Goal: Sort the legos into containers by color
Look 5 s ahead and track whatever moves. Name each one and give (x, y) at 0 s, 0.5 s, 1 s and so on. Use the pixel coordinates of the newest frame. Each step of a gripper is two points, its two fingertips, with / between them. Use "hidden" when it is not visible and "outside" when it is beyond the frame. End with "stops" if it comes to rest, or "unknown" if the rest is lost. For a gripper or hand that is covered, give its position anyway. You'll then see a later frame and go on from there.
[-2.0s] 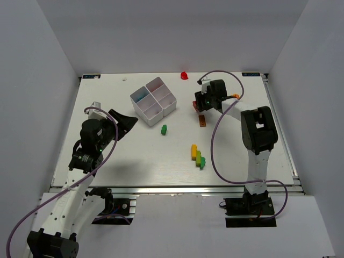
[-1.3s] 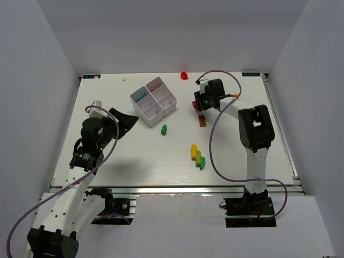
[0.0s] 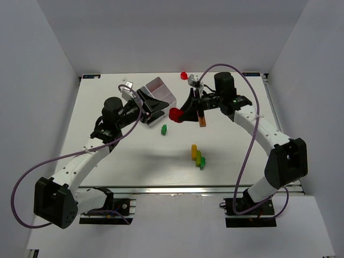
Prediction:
large rounded red lego brick: (176, 115) (174, 116) (172, 118) (171, 118) (171, 116) (170, 114) (170, 113) (169, 112) stops
robot's left gripper: (164, 112)/(168, 103) (167, 118)/(172, 110) (169, 118)/(173, 111) (169, 117)/(173, 111) (169, 116)/(172, 110) (168, 115)/(170, 109) (168, 114)/(169, 108) (168, 113)/(168, 107) stops
robot's right gripper: (177, 118)/(177, 113) (174, 120)/(174, 115) (172, 121)/(171, 116) (172, 120)/(171, 115) (170, 119)/(170, 113) (173, 118)/(173, 111) (175, 116)/(174, 108) stops

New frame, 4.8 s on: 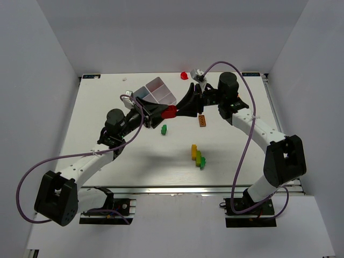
large rounded red lego brick: (169, 112) (171, 105) (177, 88) (182, 72) (183, 71) (183, 71) (184, 72) (184, 73) (185, 77) (186, 79) (187, 74)
robot's left gripper: (168, 114)/(168, 106) (163, 115)/(164, 104) (134, 105)/(139, 94) (134, 118)/(139, 106) (131, 119)/(136, 106) stops
robot's right gripper: (175, 113)/(174, 108) (175, 113)/(174, 108) (182, 83)/(185, 79) (185, 75)/(189, 71) (186, 71)/(190, 68) (185, 76)/(189, 73) (185, 76)/(189, 73) (187, 77)/(191, 74) (187, 82)/(191, 79) (188, 82)/(192, 79) (188, 67)/(193, 64)

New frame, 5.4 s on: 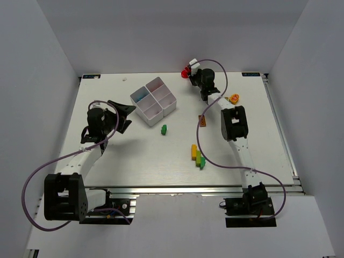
large rounded red lego brick: (188, 70) (188, 71) (188, 71) (187, 73) (181, 76) (175, 79) (176, 77) (176, 71) (172, 70) (170, 73) (167, 75)
small round red lego piece: (184, 74) (184, 74) (184, 74) (182, 75) (177, 78) (171, 82) stops
robot's right gripper: (191, 75)/(195, 72) (192, 75)/(197, 72) (192, 77)/(196, 74) (191, 78)/(195, 75) (183, 81)/(187, 78) (180, 83)/(183, 79) (179, 84)/(182, 80) (179, 75)/(183, 71) (174, 75)/(177, 71) (169, 76)/(172, 72) (169, 80)/(173, 76)

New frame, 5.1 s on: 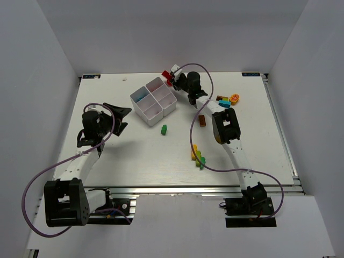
large rounded red lego brick: (167, 75) (168, 79) (171, 82) (175, 84) (182, 80) (180, 65) (182, 70) (180, 75) (178, 76) (175, 78) (174, 79)
robot's right gripper: (169, 80)/(173, 76) (170, 84)/(174, 80) (172, 87)/(175, 83) (178, 90)/(182, 86) (184, 85)/(188, 82) (181, 72)/(186, 69) (183, 78)/(187, 75) (182, 81)/(186, 78) (181, 82)/(184, 79) (181, 82)/(185, 79) (177, 84)/(180, 81)

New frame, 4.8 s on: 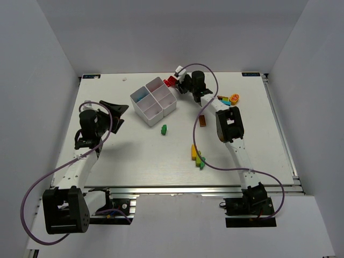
large rounded red lego brick: (173, 80) (177, 78) (170, 76) (167, 79) (168, 82) (170, 83) (175, 80) (182, 79) (187, 81) (191, 92) (188, 107)
robot's left gripper: (123, 119)/(127, 106) (123, 119)/(127, 106) (122, 116)/(127, 103) (122, 116)/(127, 103) (122, 116)/(127, 103) (123, 116)/(127, 103) (122, 115)/(127, 102) (123, 115)/(127, 102) (123, 112)/(128, 100) (134, 106)/(141, 96) (157, 108)/(166, 101)
robot's right gripper: (176, 85)/(179, 82) (179, 83)/(182, 80) (173, 81)/(176, 77) (167, 85)/(170, 80) (167, 87)/(170, 83) (172, 88)/(175, 84) (179, 86)/(182, 82) (182, 85)/(186, 81) (191, 79)/(195, 76) (194, 100)/(197, 97) (194, 111)/(196, 107)

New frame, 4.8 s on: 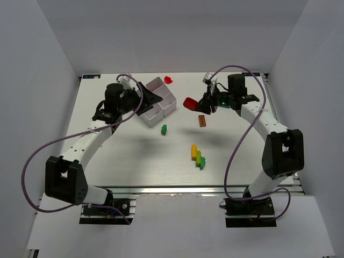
large rounded red lego brick: (190, 104) (184, 114) (183, 116) (182, 116) (182, 116) (182, 106) (170, 80) (157, 69) (156, 64) (150, 63) (147, 67)
robot's left gripper: (153, 106)/(161, 98) (168, 114)/(176, 107) (175, 113)/(182, 107) (177, 116)/(183, 110) (179, 116)/(183, 113) (180, 114)/(184, 110) (164, 70)/(169, 67) (152, 69)/(158, 66) (150, 60)/(156, 58) (146, 63)/(151, 60) (142, 68)/(147, 65)
robot's right gripper: (195, 109)/(197, 104) (189, 119)/(190, 113) (187, 121)/(188, 115) (187, 121)/(188, 115) (187, 120)/(188, 114) (187, 122)/(189, 112) (195, 120)/(202, 107) (196, 122)/(203, 110) (198, 121)/(206, 111) (198, 102)/(209, 96) (196, 94)/(208, 89)

